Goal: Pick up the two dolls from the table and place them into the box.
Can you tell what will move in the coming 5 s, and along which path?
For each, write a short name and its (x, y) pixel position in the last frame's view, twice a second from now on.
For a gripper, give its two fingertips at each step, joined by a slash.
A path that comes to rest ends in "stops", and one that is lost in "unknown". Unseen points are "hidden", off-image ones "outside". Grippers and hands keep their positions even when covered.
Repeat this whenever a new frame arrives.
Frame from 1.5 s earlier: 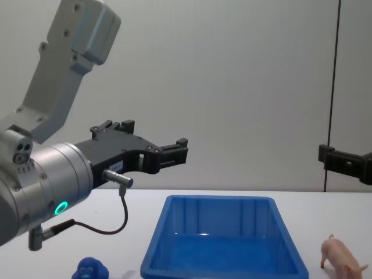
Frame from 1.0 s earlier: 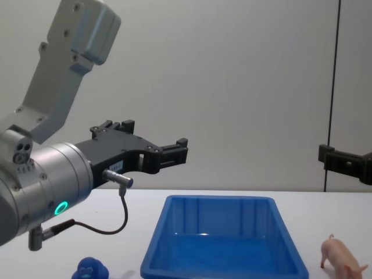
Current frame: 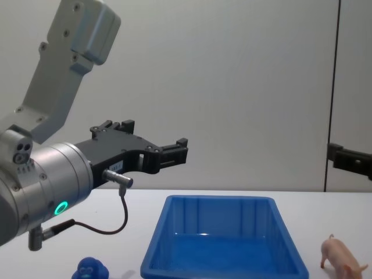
brown toy lion: hidden hidden hidden hidden hidden hidden (368, 223) (345, 186) (292, 222) (238, 257) (258, 264)
robot's right gripper: (330, 154)/outside (351, 174)/outside outside outside outside outside outside (330, 174)/(350, 167) (257, 168)/(277, 160) (221, 191)/(248, 179) (221, 191)/(266, 170)

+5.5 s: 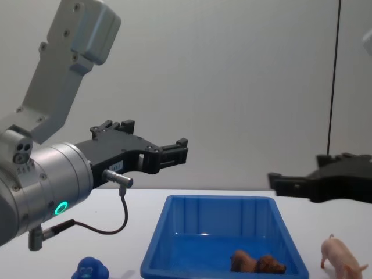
pink toy pig: (341, 260) (341, 260) (341, 260) (341, 260) (341, 260) (338, 258) (327, 218) (296, 176) (246, 225) (230, 242) (228, 244)
robot's right gripper: (276, 185)/(321, 166) (323, 211)/(369, 192) (343, 258)/outside outside outside/(367, 271) (328, 278)/(350, 271) (323, 236)/(340, 230) (287, 176)/(305, 171) (229, 185)/(252, 177) (209, 186)/(253, 171) (249, 177)/(293, 161)

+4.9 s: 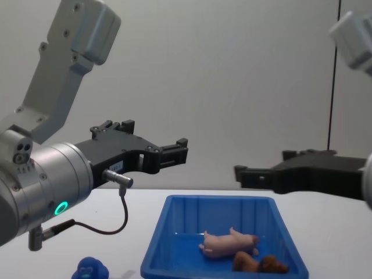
blue toy monkey: (91, 271) (91, 271) (91, 271) (91, 271) (91, 271) (91, 271) (91, 271) (92, 268) (94, 255) (96, 242) (144, 185)
robot's left gripper: (130, 125)/(179, 142) (130, 125)/(179, 142) (117, 129)/(167, 147) (82, 158)/(134, 175) (64, 201)/(116, 218) (62, 237)/(109, 255) (62, 254)/(106, 272) (71, 259)/(109, 274) (83, 265)/(105, 274) (91, 237)/(109, 245) (143, 180)/(156, 188)
robot's right gripper: (240, 177)/(284, 161) (277, 180)/(320, 162) (289, 180)/(332, 162) (293, 180)/(335, 162) stops

